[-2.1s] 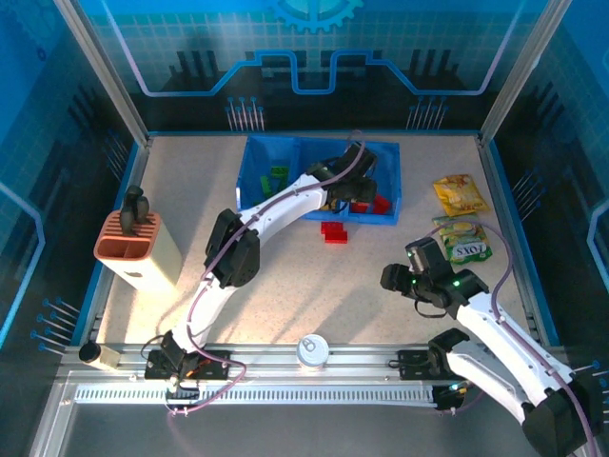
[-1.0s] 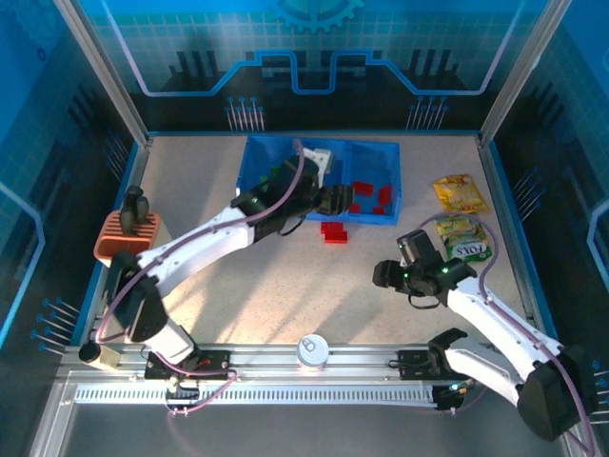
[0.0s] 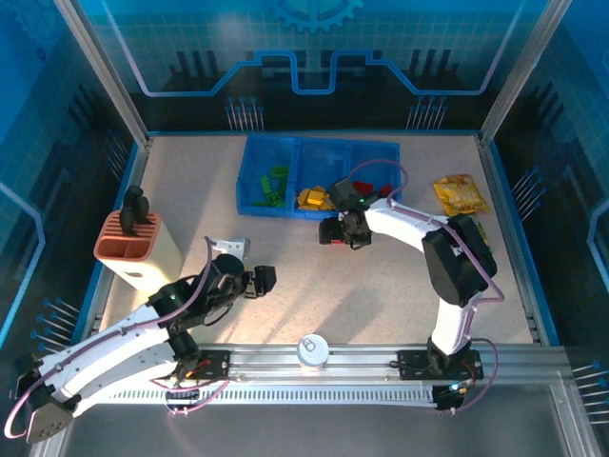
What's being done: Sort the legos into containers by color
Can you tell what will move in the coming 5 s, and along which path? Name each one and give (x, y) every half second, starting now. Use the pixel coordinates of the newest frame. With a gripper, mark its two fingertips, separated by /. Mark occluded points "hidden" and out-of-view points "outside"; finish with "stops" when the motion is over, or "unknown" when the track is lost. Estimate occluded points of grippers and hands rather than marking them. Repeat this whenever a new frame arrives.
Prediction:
red lego brick: (336, 237) hidden hidden hidden (371, 199) hidden hidden hidden hidden hidden (371, 199)
robot's left gripper: (247, 269)/(271, 270) (245, 270)/(269, 271) (243, 273)/(268, 274) (243, 276)/(267, 277) (242, 278)/(266, 278) (240, 281)/(263, 282) stops
robot's right gripper: (328, 239)/(354, 240) (323, 240)/(349, 240) (329, 241)/(348, 241) (357, 203)/(378, 206) (364, 196)/(385, 199) (359, 192)/(387, 194) (333, 217)/(366, 215) (319, 239)/(350, 237) (316, 236)/(347, 235) (319, 234)/(341, 234) (325, 237)/(345, 236)

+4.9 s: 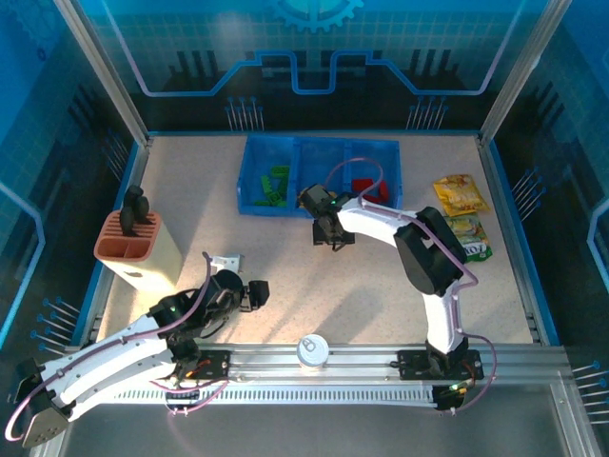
robot's left gripper: (241, 285)/(264, 285) (240, 285)/(264, 286) (240, 285)/(263, 286) (240, 283)/(263, 283) (237, 277)/(262, 278) (221, 251)/(256, 254) (198, 228)/(239, 232) (187, 243)/(227, 245) (187, 254)/(225, 255) (184, 251)/(222, 250) (180, 246)/(219, 244)
robot's right gripper: (324, 238)/(344, 237) (340, 226)/(362, 227) (369, 198)/(390, 201) (361, 196)/(386, 199) (363, 190)/(392, 193) (374, 184)/(410, 184) (405, 219)/(444, 219) (418, 242)/(457, 244) (411, 258)/(448, 257) (412, 251)/(449, 250) (412, 243)/(449, 243)

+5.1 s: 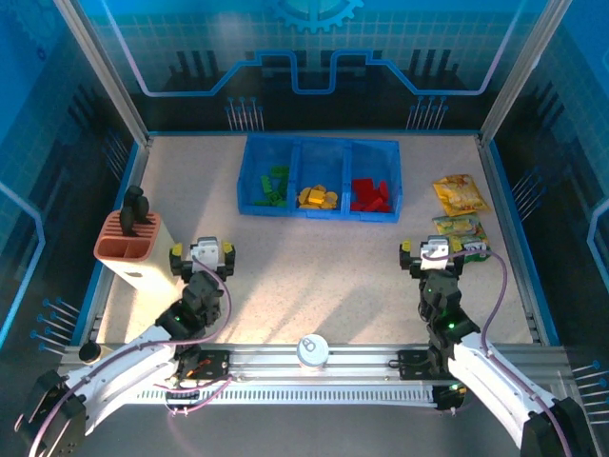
robot's left gripper: (182, 244)/(220, 243) (182, 239)/(219, 236) (177, 235)/(214, 230) (184, 230)/(220, 227) (192, 218)/(226, 216) (193, 211)/(225, 209) stops
robot's right gripper: (412, 240)/(450, 240) (408, 235)/(446, 235) (407, 229)/(443, 228) (400, 223)/(434, 221) (392, 216)/(426, 212) (399, 210)/(432, 208) stops

